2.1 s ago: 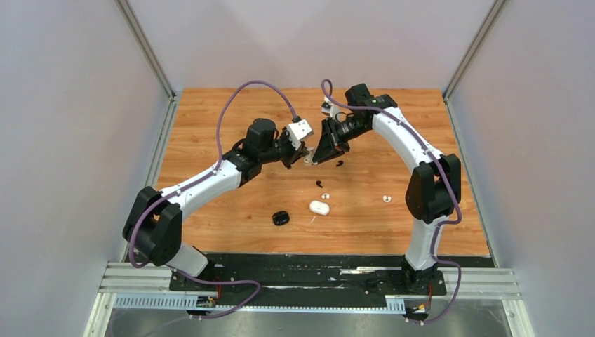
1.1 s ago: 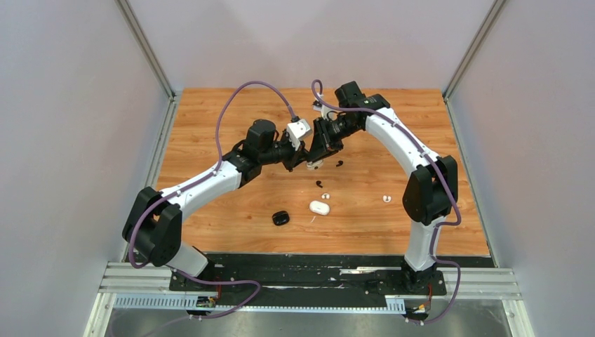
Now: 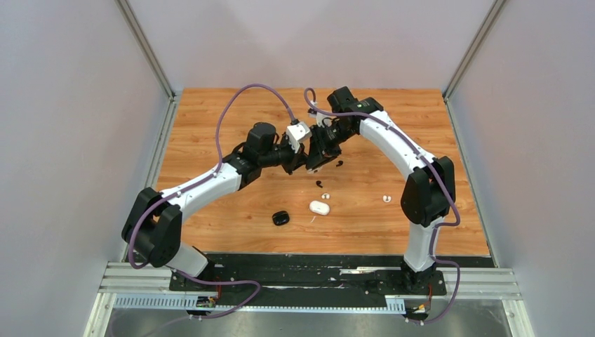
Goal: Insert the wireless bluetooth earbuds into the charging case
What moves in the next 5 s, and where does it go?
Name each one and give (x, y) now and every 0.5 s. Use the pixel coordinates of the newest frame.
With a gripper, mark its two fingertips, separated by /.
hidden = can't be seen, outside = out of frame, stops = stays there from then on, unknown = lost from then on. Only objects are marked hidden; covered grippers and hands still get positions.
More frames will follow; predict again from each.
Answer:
white open charging case: (312, 166) (314, 167) (313, 164) (314, 163) hidden hidden hidden (315, 159) (315, 157) (314, 154) (319, 157)
robot's left gripper: (310, 159)/(310, 159) (311, 159)/(311, 159) (311, 159)/(311, 159) (310, 159)/(310, 160) (310, 160)/(310, 160) (310, 158)/(310, 159) (310, 158)/(310, 158) (313, 154)/(313, 155) (309, 146)/(314, 155) (317, 150)/(321, 168) (314, 150)/(317, 169)
robot's right gripper: (308, 167)/(311, 167) (310, 161)/(315, 161) (311, 163)/(319, 159) (307, 172)/(323, 156) (305, 169)/(322, 156) (312, 172)/(325, 160) (317, 182)/(324, 165) (314, 174)/(316, 163) (315, 166)/(316, 163) (314, 165)/(315, 161) (317, 158)/(318, 157)

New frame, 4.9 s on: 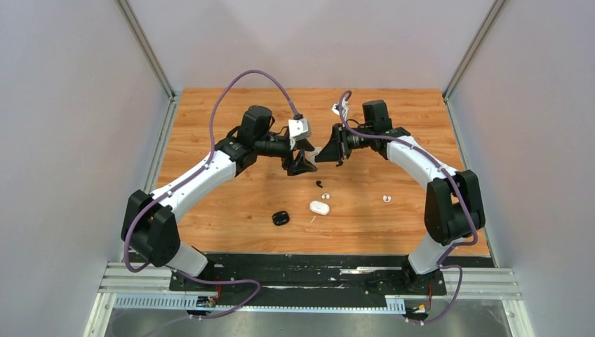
white open charging case: (313, 155) (357, 164) (364, 168) (365, 168) hidden (365, 168) (365, 168) (365, 168) (365, 168) hidden hidden
black charging case: (281, 218) (281, 218) (281, 218) (281, 218) (281, 218) (281, 218) (281, 218) (280, 218) (280, 209) (293, 155) hidden
robot's left gripper: (314, 151)/(317, 169) (288, 138)/(301, 154) (275, 152)/(290, 163) (236, 156)/(255, 156) (227, 156)/(245, 152) (223, 156)/(240, 149) (222, 158)/(238, 150) (225, 159)/(240, 151) (228, 160)/(242, 151) (264, 134)/(272, 134) (295, 133)/(296, 139)
robot's right gripper: (316, 159)/(317, 158) (354, 165)/(357, 167) (361, 166)/(372, 170) (342, 155)/(352, 148) (295, 203)/(291, 184) (286, 219)/(279, 201) (286, 224)/(279, 208) (285, 223)/(280, 212) (284, 222)/(280, 211) (298, 156)/(300, 143) (306, 141)/(310, 128)

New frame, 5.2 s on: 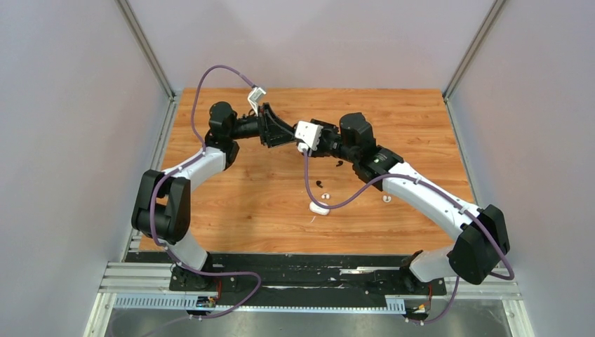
robot's left gripper: (297, 132)/(299, 137) (300, 132)/(301, 134) (300, 139)/(300, 142) (303, 150)/(303, 154) (303, 149)/(303, 154) (303, 150)/(304, 155) (304, 150)/(304, 154) (304, 149)/(304, 153) (304, 152)/(304, 156) (305, 146)/(305, 150) (305, 145)/(305, 149)
robot's right gripper: (302, 141)/(306, 128) (301, 141)/(305, 128) (313, 141)/(325, 118) (308, 158)/(310, 146) (308, 142)/(312, 134) (309, 142)/(315, 131) (304, 155)/(307, 143) (309, 150)/(312, 142) (310, 145)/(312, 138) stops

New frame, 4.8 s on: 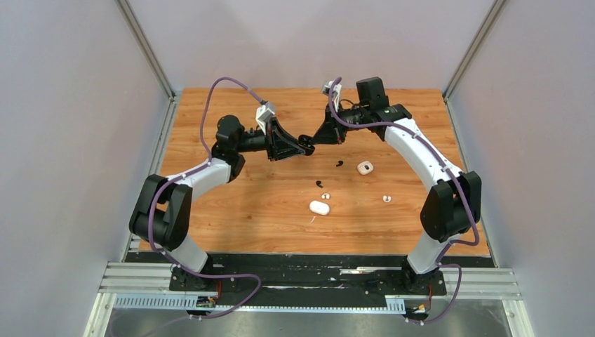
black charging case: (306, 144) (308, 142) (307, 151) (299, 155) (298, 155) (295, 156) (292, 156) (291, 156) (292, 156) (290, 161) (287, 161)
robot's left gripper: (305, 146)/(305, 150) (296, 142)/(301, 150) (294, 127)/(298, 134) (293, 144)/(297, 147) (289, 145)/(291, 144) (291, 149)/(293, 148) (294, 150)/(295, 150) (294, 151)/(294, 150) (293, 152)/(294, 151) (292, 155)/(293, 155) (287, 155)/(289, 155)
robot's right gripper: (311, 142)/(311, 141) (313, 139)/(314, 138) (312, 146)/(312, 144) (304, 150)/(303, 148) (302, 151)/(302, 149) (298, 149)/(298, 148) (296, 150)/(296, 148) (296, 151)/(296, 146) (318, 140)/(322, 126) (347, 158)/(355, 156) (343, 159)/(352, 159)

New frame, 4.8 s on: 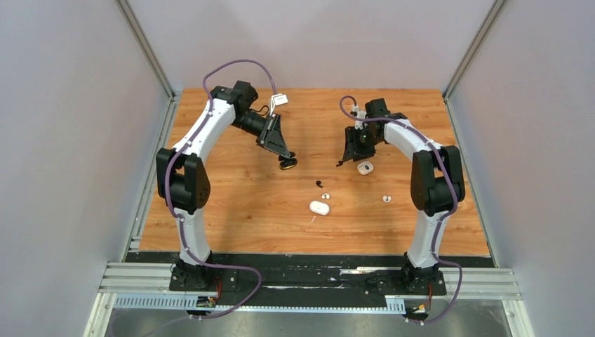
black charging case: (287, 161) (285, 160) (284, 161) (284, 162) (284, 163) (286, 159) (296, 153) (300, 153) stops
black earbud: (339, 163) (339, 163) (339, 163) (339, 163) (339, 163) (334, 137) (316, 135) (306, 144) hidden hidden hidden
robot's left gripper: (289, 156)/(290, 156) (286, 155)/(288, 155) (285, 156)/(286, 156) (284, 156)/(286, 156) (284, 158)/(286, 158) (285, 156)/(286, 156) (298, 148)/(300, 148) (301, 148)/(303, 148) (303, 145)/(305, 145) stops
robot's right gripper: (344, 160)/(353, 160) (338, 160)/(348, 161) (339, 161)/(345, 162) (338, 162)/(344, 162) (340, 162)/(342, 162) (334, 138)/(335, 137) (313, 138)/(313, 136) (305, 142)/(305, 140) (305, 145)/(304, 143) stops

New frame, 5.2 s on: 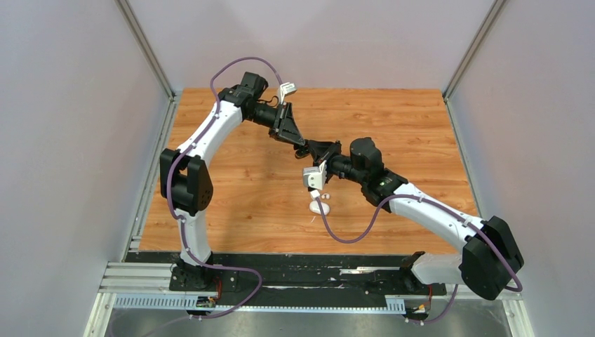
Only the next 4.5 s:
robot's right gripper: (309, 146)/(309, 145) (308, 144)/(307, 143) (308, 144)/(308, 143) (308, 145)/(308, 143) (307, 141)/(307, 138) (306, 142)/(306, 138) (307, 154)/(308, 135) (313, 171)/(317, 147) (306, 146)/(310, 137) (304, 153)/(305, 145)

